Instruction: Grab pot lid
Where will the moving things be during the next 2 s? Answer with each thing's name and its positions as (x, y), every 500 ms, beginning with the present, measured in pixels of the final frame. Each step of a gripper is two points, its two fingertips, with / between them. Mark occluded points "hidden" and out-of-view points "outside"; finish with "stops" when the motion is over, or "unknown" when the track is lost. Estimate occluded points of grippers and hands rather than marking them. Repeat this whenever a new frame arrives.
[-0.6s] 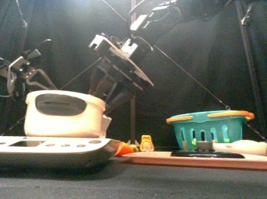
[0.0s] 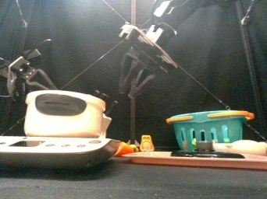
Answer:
robot's right gripper: (119, 82)/(134, 91) (164, 98)/(177, 105) (191, 118)/(203, 123) (196, 130)/(208, 134) (198, 135)/(210, 139)

